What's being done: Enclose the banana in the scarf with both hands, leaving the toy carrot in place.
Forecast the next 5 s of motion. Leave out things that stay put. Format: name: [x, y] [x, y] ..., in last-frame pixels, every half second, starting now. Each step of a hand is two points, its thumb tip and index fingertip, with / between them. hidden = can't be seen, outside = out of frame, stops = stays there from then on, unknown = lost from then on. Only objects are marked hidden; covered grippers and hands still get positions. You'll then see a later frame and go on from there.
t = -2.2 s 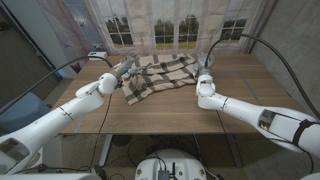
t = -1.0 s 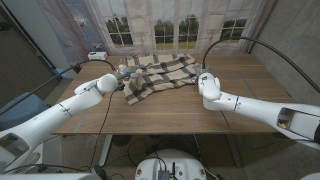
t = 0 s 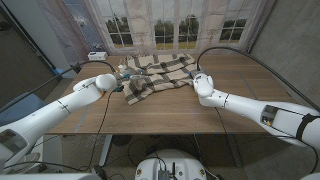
beige plaid scarf: [157, 75] [157, 75] [156, 76] [155, 76] [153, 76] [150, 77] [147, 77] [145, 78] [142, 78] [141, 79] [140, 80]
left robot hand: [149, 76]/[143, 71] [150, 79]/[146, 75] [151, 82]/[147, 78] [151, 82]/[147, 78] [151, 82]/[147, 78] [150, 82]/[147, 78] stops
right robot hand: [190, 74]/[193, 71] [190, 74]/[191, 71] [188, 73]/[189, 71] [180, 70]/[179, 67] [173, 66]/[170, 64] [166, 62]/[163, 60] [158, 58]/[155, 57] [149, 58]/[146, 56] [140, 59]/[137, 57] [135, 61]/[132, 58] [129, 63]/[127, 59]

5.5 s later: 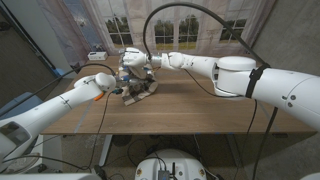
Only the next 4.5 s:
left robot hand: [147, 81]/[144, 78] [145, 82]/[140, 78] [142, 82]/[137, 78] [140, 82]/[134, 78] [140, 80]/[132, 76] [140, 77]/[130, 73] [138, 74]/[128, 68] [135, 69]/[126, 62] [132, 65]/[123, 56] [130, 61]/[124, 53]
right robot hand: [124, 66]/[122, 60] [125, 64]/[120, 53] [127, 63]/[119, 46] [130, 60]/[121, 40] [137, 55]/[134, 34] [145, 50]/[148, 29] [148, 48]/[153, 28] [151, 47]/[157, 28] [153, 45]/[160, 28] [159, 43]/[166, 32]

